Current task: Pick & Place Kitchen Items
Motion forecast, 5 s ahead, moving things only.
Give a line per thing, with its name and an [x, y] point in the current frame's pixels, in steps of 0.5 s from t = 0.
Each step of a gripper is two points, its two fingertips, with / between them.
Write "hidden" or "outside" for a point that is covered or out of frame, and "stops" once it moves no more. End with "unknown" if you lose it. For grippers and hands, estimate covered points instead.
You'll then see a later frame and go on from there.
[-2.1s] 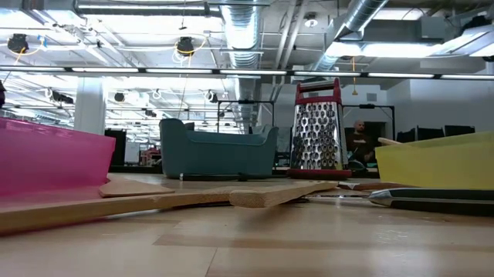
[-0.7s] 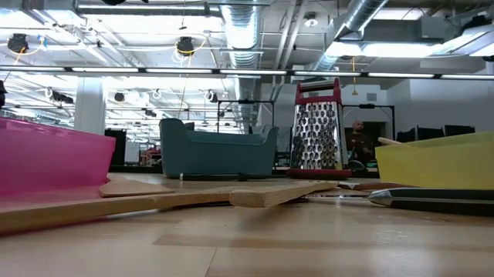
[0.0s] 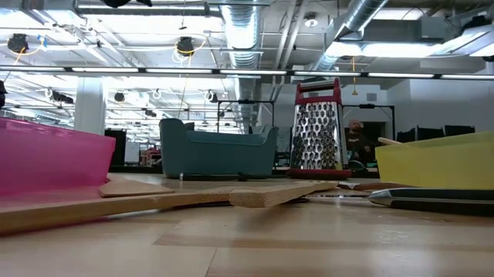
small knife: hidden hidden [198, 23] [200, 80] [202, 137] [210, 138] hidden hidden hidden hidden hidden
robot's left gripper: outside outside [213, 12]/[214, 11] [217, 104]/[218, 104] [214, 137]/[215, 137] [212, 150]/[213, 150] [212, 150]/[213, 150] [212, 149]/[214, 151] [229, 84]/[233, 83] [233, 87]/[234, 88] [243, 146]/[243, 146]

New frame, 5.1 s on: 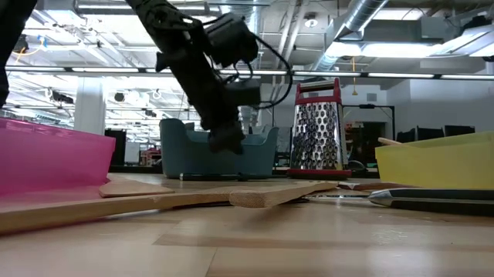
black-handled kitchen knife: [230, 177] [230, 177] [232, 178] [235, 180] [237, 181] [237, 181] [237, 181] [239, 181] [249, 182] hidden hidden
robot's left gripper: [241, 152]/[241, 152] [232, 164]/[232, 164] [228, 176]/[228, 176] [239, 159]/[239, 159] [249, 51]/[253, 44] [220, 108]/[227, 102] [236, 143]/[249, 144] [233, 178]/[248, 184] [235, 191]/[239, 193] [247, 113]/[251, 112] outside

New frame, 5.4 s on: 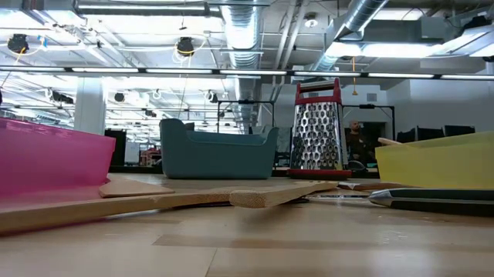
black-handled kitchen knife: hidden hidden hidden hidden hidden hidden hidden [236, 12] [259, 2] hidden [228, 31]
robot's left gripper: outside outside outside outside outside outside [195, 4]/[195, 10] [219, 8]/[216, 15] outside outside [219, 37]/[220, 41]

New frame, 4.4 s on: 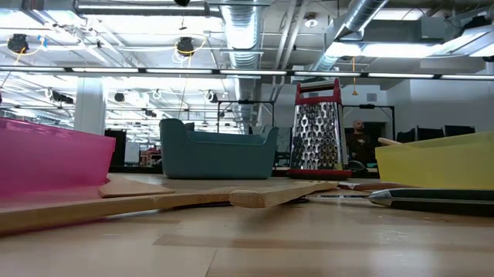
black-handled kitchen knife: hidden [230, 16] [222, 79] [223, 96] [224, 112] [225, 125] [225, 132] [225, 139] hidden hidden hidden
robot's left gripper: outside [228, 17]/[229, 22] [213, 83]/[215, 85] [212, 116]/[214, 118] [213, 131]/[215, 132] [214, 129]/[217, 130] [210, 132]/[213, 132] [208, 138]/[211, 138] [205, 155]/[208, 155] [205, 154]/[212, 153] [225, 74]/[230, 65]

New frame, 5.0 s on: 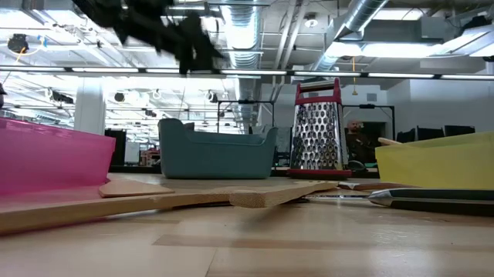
flat wooden spatula: [130, 186] [130, 186] [130, 186] [130, 186] [130, 186] [130, 186] [131, 186] [138, 186] [155, 179] [189, 163] [207, 122]
robot's left gripper: [225, 74]/[230, 65] [197, 30]/[176, 15] [199, 117]/[192, 115] [165, 137]/[137, 133] [154, 158]/[123, 154] [147, 172]/[113, 169] [143, 171]/[108, 168] [144, 185]/[109, 183] [141, 185]/[128, 185] [165, 177]/[156, 177] [204, 139]/[197, 140]

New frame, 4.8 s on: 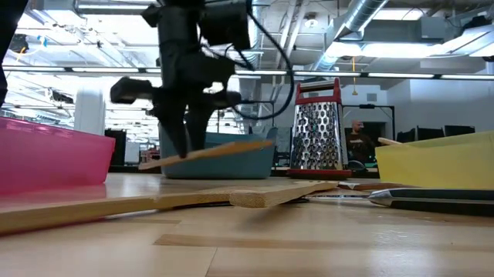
flat wooden spatula: [209, 152] [204, 76] [200, 15] hidden hidden hidden hidden hidden hidden hidden hidden
robot's left gripper: [193, 158]/[185, 158] [219, 80]/[214, 79] outside outside outside outside outside outside stops

